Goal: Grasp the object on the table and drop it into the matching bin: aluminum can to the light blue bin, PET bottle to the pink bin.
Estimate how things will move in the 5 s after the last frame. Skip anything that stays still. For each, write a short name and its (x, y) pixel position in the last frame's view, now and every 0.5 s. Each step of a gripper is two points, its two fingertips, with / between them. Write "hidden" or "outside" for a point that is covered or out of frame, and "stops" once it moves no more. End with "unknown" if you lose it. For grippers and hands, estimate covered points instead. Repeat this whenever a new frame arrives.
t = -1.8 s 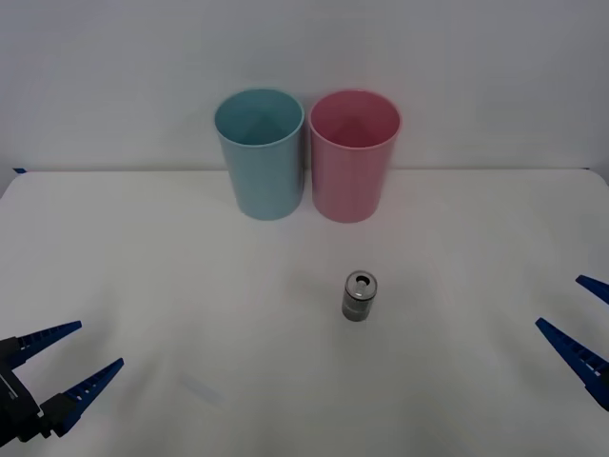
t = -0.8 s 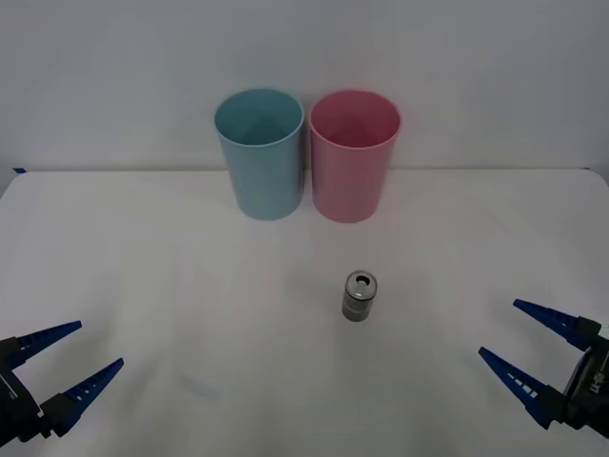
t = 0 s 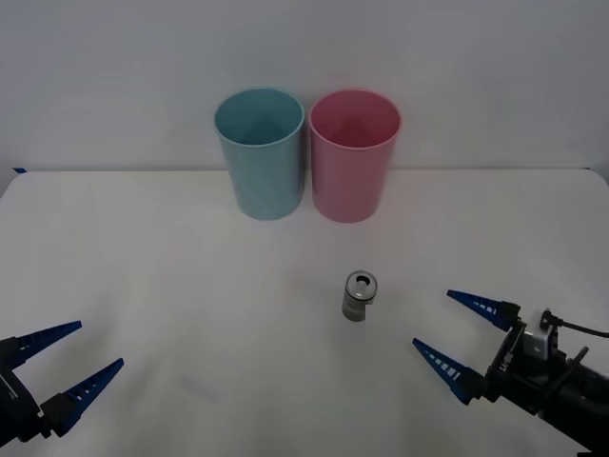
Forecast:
silver aluminum can: (360, 296) (360, 296) (360, 296) (360, 296) (359, 296) (358, 297) (366, 291) (378, 282) (389, 261) (374, 221) (349, 174)
robot's right gripper: (428, 333)/(447, 306) (389, 320)/(411, 296) (362, 316)/(384, 293) (343, 307)/(366, 285) (334, 301)/(357, 280) (340, 295)/(352, 284) (345, 288)/(347, 286) (360, 275)/(362, 274) (375, 255)/(377, 253) (370, 214)/(372, 212) (345, 158)/(346, 156)

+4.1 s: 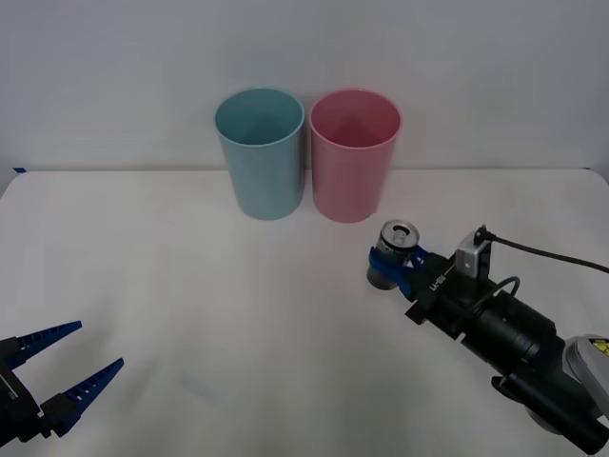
silver aluminum can: (392, 255) (367, 208) (342, 162) (316, 116) (285, 93) (263, 80) (254, 76) hidden hidden hidden hidden
robot's right gripper: (376, 246)/(378, 244) (366, 200)/(368, 198) (335, 145)/(337, 143) (298, 108)/(301, 107) (268, 84)/(270, 83) (247, 69)/(249, 67) (242, 72)/(252, 67) (234, 76)/(265, 59) (248, 90)/(279, 71) (277, 127)/(306, 103) (325, 173)/(349, 144)

